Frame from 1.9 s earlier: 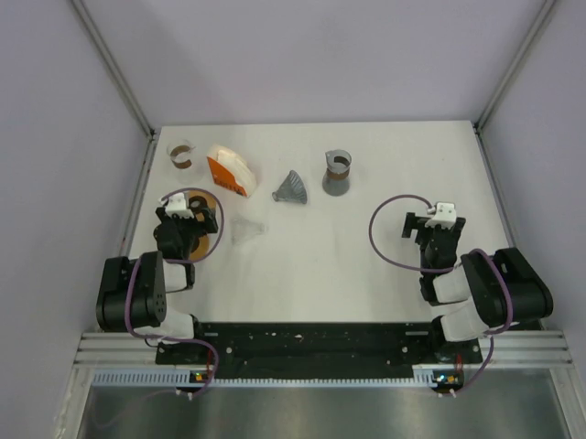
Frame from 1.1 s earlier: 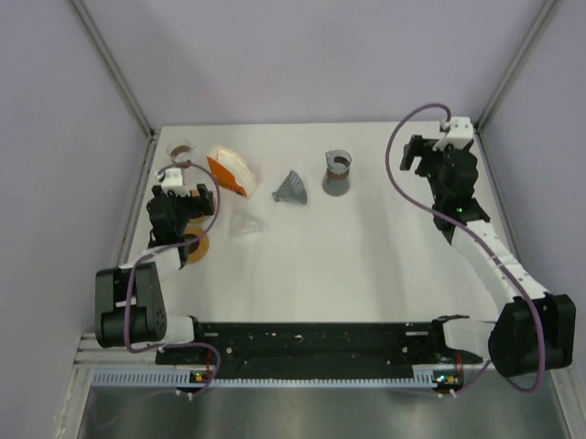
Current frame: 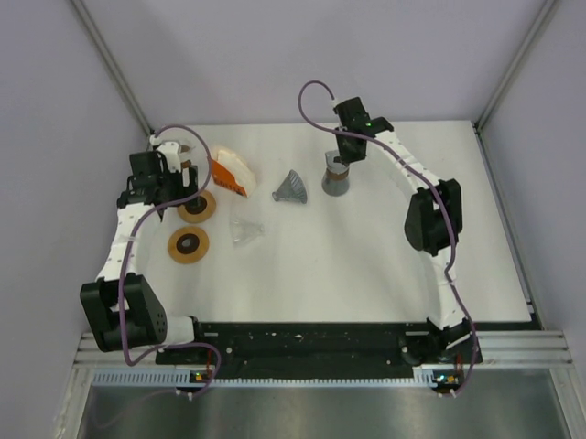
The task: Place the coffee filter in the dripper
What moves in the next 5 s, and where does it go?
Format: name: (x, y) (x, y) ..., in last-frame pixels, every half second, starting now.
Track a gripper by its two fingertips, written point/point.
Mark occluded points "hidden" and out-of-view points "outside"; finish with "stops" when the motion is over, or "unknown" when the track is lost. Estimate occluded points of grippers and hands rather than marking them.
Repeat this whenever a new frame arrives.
grey glass carafe: (337, 174) (336, 205) (332, 225) (331, 230) stops
wooden ring holder: (196, 206) (196, 206) (196, 206) (196, 206) (196, 206) (196, 206) (196, 209) (194, 188) (203, 184) (209, 182) (260, 175)
robot's left gripper: (167, 195)/(197, 195) (172, 198)/(200, 198) (176, 203)/(201, 204) (179, 203)/(200, 205) (190, 198)/(201, 200) (197, 204)/(205, 205) (203, 209)/(203, 209) (199, 187)/(199, 187) (209, 183)/(209, 183) (209, 185)/(213, 185) (199, 163)/(219, 159)
robot's right gripper: (345, 162)/(349, 161) (347, 185)/(348, 184) (342, 215)/(343, 214) (331, 219)/(346, 212) (339, 205)/(358, 196) (341, 208)/(360, 198) (342, 206)/(361, 197) (279, 188)/(303, 173) (213, 197)/(232, 185) (221, 189)/(222, 188) (283, 171)/(285, 168)

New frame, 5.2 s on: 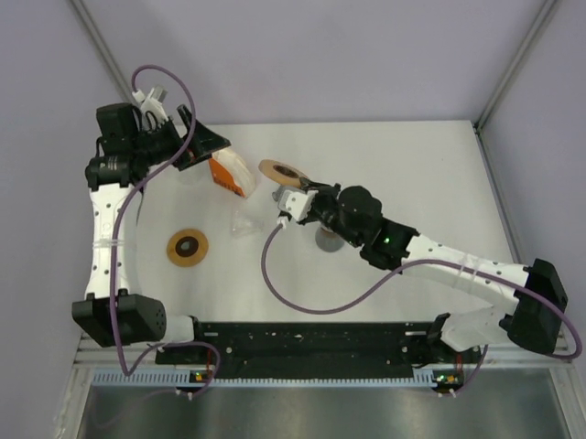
wooden ring holder: (284, 172) (288, 162) (285, 167) (287, 174) (289, 179) (289, 181) (306, 194) (330, 212) stops
robot's left gripper: (213, 154)/(229, 142) (258, 160)/(264, 152) (269, 163)/(269, 163) (270, 169)/(271, 168) (274, 172)/(275, 171) (274, 173)/(275, 172) (249, 167)/(265, 162) (242, 166)/(259, 162) (242, 167)/(259, 163) (241, 171)/(259, 167) (241, 165)/(259, 164)
robot's right gripper: (299, 181)/(300, 179) (302, 169)/(303, 168) (298, 176)/(299, 174) (291, 186)/(313, 152) (290, 177)/(315, 159) (295, 175)/(305, 169) (326, 183)/(336, 178) (339, 209)/(348, 205) (339, 210)/(349, 206) (332, 211)/(351, 202) (343, 187)/(367, 178)

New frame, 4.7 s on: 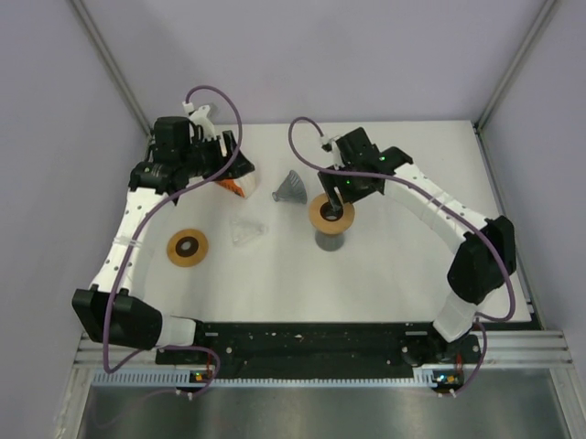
grey ribbed cone dripper: (291, 189) (290, 190) (286, 192) (285, 195) (292, 148) (316, 166) (327, 180) (330, 195) (331, 202) stops
robot's left gripper: (235, 169)/(253, 167) (266, 164)/(287, 167) (279, 175)/(289, 178) (279, 180)/(279, 180) (279, 134)/(279, 134) (310, 157)/(310, 157) (322, 168)/(322, 168) (314, 175)/(318, 175) (316, 185)/(316, 185) stops
robot's right gripper: (332, 206)/(353, 196) (364, 185)/(389, 179) (368, 199)/(393, 193) (366, 199)/(390, 193) (348, 165)/(372, 159) (333, 162)/(349, 159) (343, 175)/(344, 175) (343, 186)/(344, 186) (343, 193)/(344, 193) stops

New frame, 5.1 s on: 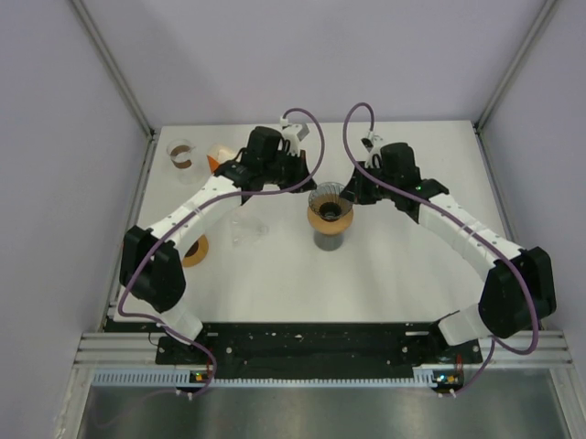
white paper coffee filter: (234, 167) (234, 167) (234, 167) (234, 167) (234, 167) (234, 167) (234, 167) (234, 167) (234, 170) (232, 180) (230, 178)
robot's left gripper: (316, 187)/(316, 187) (315, 179)/(319, 180) (261, 158)/(271, 157) (233, 174)/(240, 173) (234, 179)/(236, 179) (242, 179)/(245, 179) (201, 150)/(222, 143) (202, 162)/(219, 154) (207, 162)/(216, 158) (215, 165)/(215, 165) (213, 154)/(213, 154)
robot's right gripper: (341, 196)/(343, 196) (334, 191)/(347, 189) (343, 175)/(362, 171) (349, 179)/(366, 175) (349, 181)/(367, 177) (350, 181)/(367, 178) (350, 185)/(367, 181) (351, 187)/(368, 183) (351, 188)/(369, 184) (351, 188)/(368, 184) (339, 176)/(355, 171)

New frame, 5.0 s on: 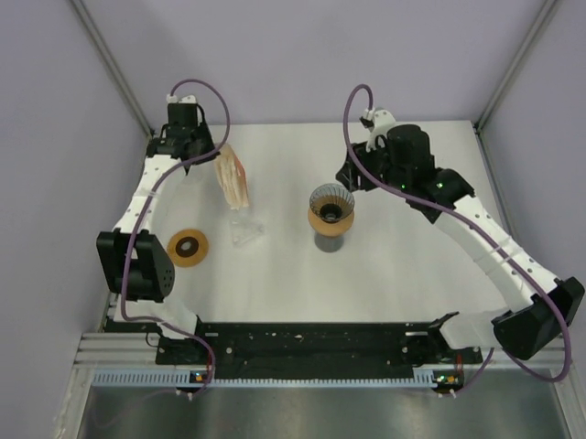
orange pack of coffee filters: (233, 177) (249, 202) (252, 263) (251, 265) stops
white paper coffee filter: (230, 177) (243, 202) (246, 261) (245, 262) (244, 263) (244, 263) (244, 263) (244, 263) (243, 262) (240, 257) (235, 241)
robot's left gripper: (213, 154)/(213, 154) (234, 175)/(234, 175) (253, 231)/(253, 231) (252, 235)/(254, 236) (244, 223)/(253, 230) (247, 252)/(249, 256) (249, 251)/(251, 254) (247, 253)/(247, 254) (246, 255)/(246, 255) (244, 250)/(244, 250) (240, 240)/(240, 240)
robot's right gripper: (337, 175)/(353, 170) (299, 179)/(313, 169) (297, 205)/(310, 193) (296, 204)/(309, 190) (295, 205)/(307, 191) (295, 206)/(307, 191) (297, 207)/(309, 192) stops

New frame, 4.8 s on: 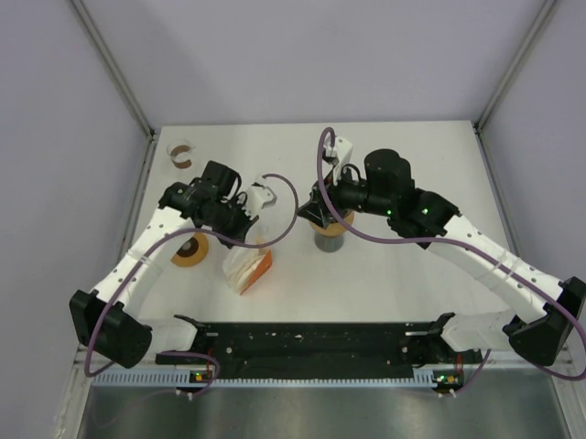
white paper coffee filter: (239, 253) (231, 226) (234, 202) (236, 195) (244, 194) (270, 195) (306, 198) (329, 200) stops
robot's left gripper: (243, 243)/(243, 243) (230, 216)/(230, 216) (231, 179)/(231, 179) (236, 169)/(236, 169) (241, 173)/(241, 173) (236, 168)/(251, 168) (243, 170)/(259, 171) (252, 177)/(268, 180) (253, 178)/(268, 181) stops
robot's right gripper: (297, 211)/(309, 195) (297, 206)/(310, 191) (252, 203)/(272, 182) (246, 198)/(264, 180) (257, 180)/(259, 178) (291, 168)/(292, 168) (328, 189)/(328, 188) (335, 198)/(336, 198) (330, 194)/(344, 185) (340, 173)/(341, 173) (331, 192)/(332, 192)

